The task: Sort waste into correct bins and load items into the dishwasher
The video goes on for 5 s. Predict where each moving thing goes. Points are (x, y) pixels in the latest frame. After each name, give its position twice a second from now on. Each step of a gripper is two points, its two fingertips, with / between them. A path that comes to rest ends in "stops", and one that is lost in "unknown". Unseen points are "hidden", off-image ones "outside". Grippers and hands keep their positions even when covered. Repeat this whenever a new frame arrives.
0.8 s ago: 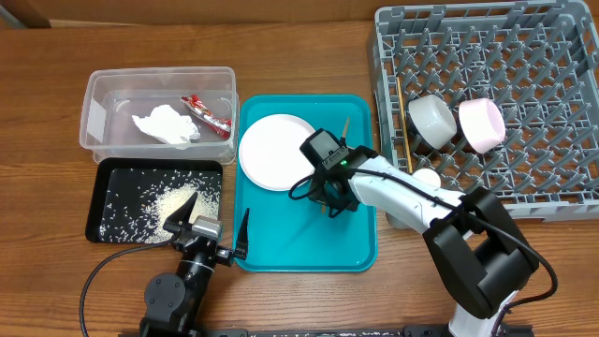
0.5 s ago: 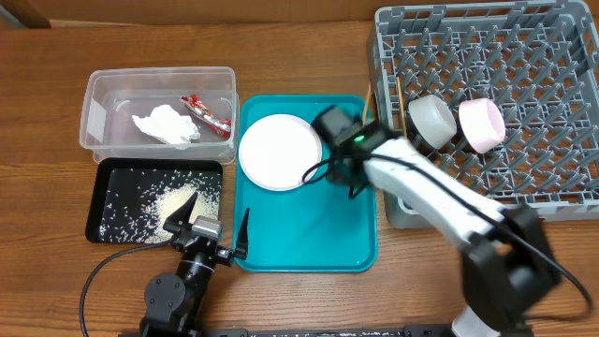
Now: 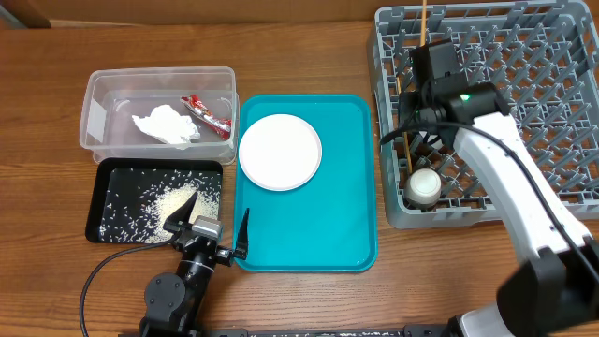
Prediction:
wooden chopstick: (422, 49) (414, 73) (407, 98) (402, 114) stops
pale pink plate: (280, 152) (281, 155) (281, 158) (290, 165) (457, 93) (551, 57) (521, 63) (477, 53) (459, 48) stops
robot's right gripper: (418, 114)/(418, 114) (376, 134)/(396, 131) (309, 158)/(329, 163) (337, 169)/(337, 169) (530, 76)/(530, 76) (575, 96)/(576, 96) (544, 97)/(550, 97) (512, 102)/(534, 101) (444, 118)/(481, 119) (340, 197)/(388, 167) (398, 189)/(458, 167)

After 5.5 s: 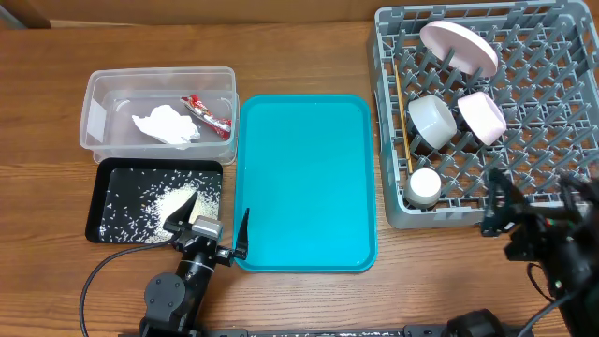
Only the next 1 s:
robot's right gripper: (494, 170)/(562, 177) (458, 188)/(510, 193) (442, 187)/(489, 189)

